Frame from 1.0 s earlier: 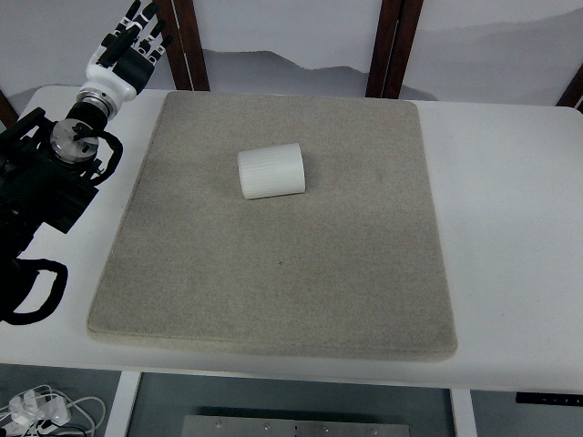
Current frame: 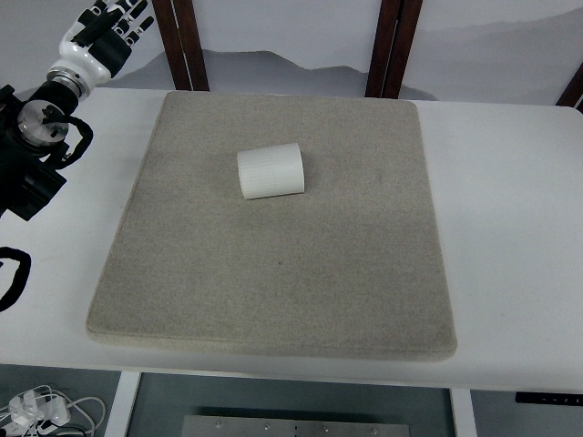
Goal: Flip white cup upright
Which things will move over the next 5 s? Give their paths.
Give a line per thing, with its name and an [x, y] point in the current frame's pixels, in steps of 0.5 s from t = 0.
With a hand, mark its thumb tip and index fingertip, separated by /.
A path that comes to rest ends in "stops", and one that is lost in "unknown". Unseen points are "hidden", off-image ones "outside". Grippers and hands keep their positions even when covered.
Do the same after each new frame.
white cup: [271, 171] [271, 171] [271, 171] [271, 171] [271, 171] [271, 171] [271, 171] [269, 175] [272, 166] [268, 124] [257, 87]
black and white robot hand: [119, 11]/[109, 0] [180, 59]/[186, 16] [240, 107]/[263, 32] [254, 153]/[284, 88] [269, 175]/[298, 115] [275, 188]/[302, 132] [276, 196]/[301, 140] [276, 198]/[298, 150] [281, 189]/[301, 141] [274, 143]/[290, 92] [260, 102]/[271, 48]

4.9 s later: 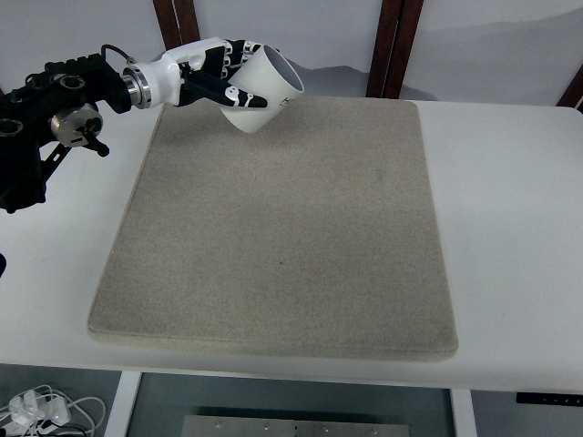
white cup: [261, 88] [240, 81] [228, 84] [239, 108] [244, 127] [248, 141] [246, 149] [242, 154] [237, 164] stops
black and white robot hand: [266, 104]/[278, 51] [241, 94]/[246, 39] [228, 95]/[228, 40] [239, 123]/[241, 64] [244, 142]/[247, 83] [249, 155]/[250, 99] [246, 155]/[246, 98] [241, 152]/[239, 94] [244, 142]/[241, 80] [205, 65]/[190, 4] [142, 4]/[111, 0]

